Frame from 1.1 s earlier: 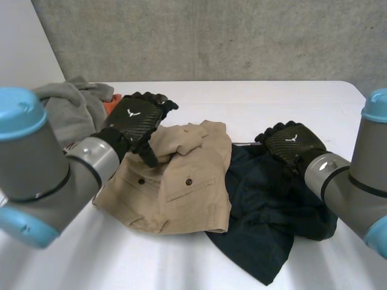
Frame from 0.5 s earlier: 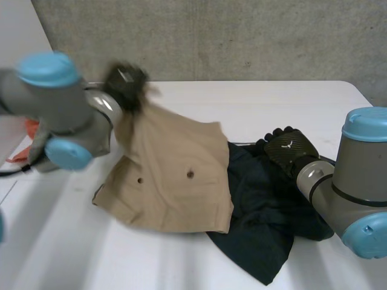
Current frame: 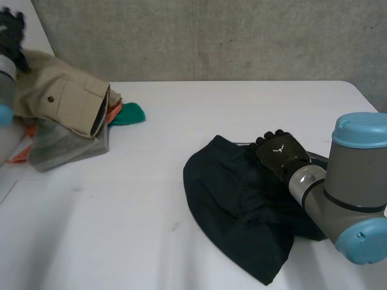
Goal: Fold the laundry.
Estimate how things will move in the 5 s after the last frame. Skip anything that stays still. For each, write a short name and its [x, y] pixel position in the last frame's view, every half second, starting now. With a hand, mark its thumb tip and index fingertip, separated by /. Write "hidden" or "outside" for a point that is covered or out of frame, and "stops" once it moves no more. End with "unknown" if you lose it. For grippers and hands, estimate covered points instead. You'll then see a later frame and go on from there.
dark navy shorts: [259, 198] [259, 198] [259, 198] [219, 148] [175, 172] [179, 170] [180, 163] [180, 155] [180, 147] [180, 155] [182, 156]
left robot hand: [27, 71]/[22, 14] [124, 111]/[137, 47] [242, 256]/[267, 194] [165, 117]/[175, 86] [124, 134]/[146, 81] [152, 202]/[165, 168] [147, 198]/[158, 170] [134, 176]/[145, 152] [121, 155]/[131, 133] [114, 208]/[128, 171] [118, 221]/[134, 189]
right robot hand: [275, 187]/[247, 148] [300, 165]/[273, 114] [314, 181]/[290, 151] [276, 150]/[267, 121] [266, 179]/[242, 122] [244, 198]/[223, 169] [242, 197]/[222, 174] [244, 192]/[226, 168] [247, 186]/[229, 163] [257, 190]/[239, 162] [260, 196]/[242, 167]

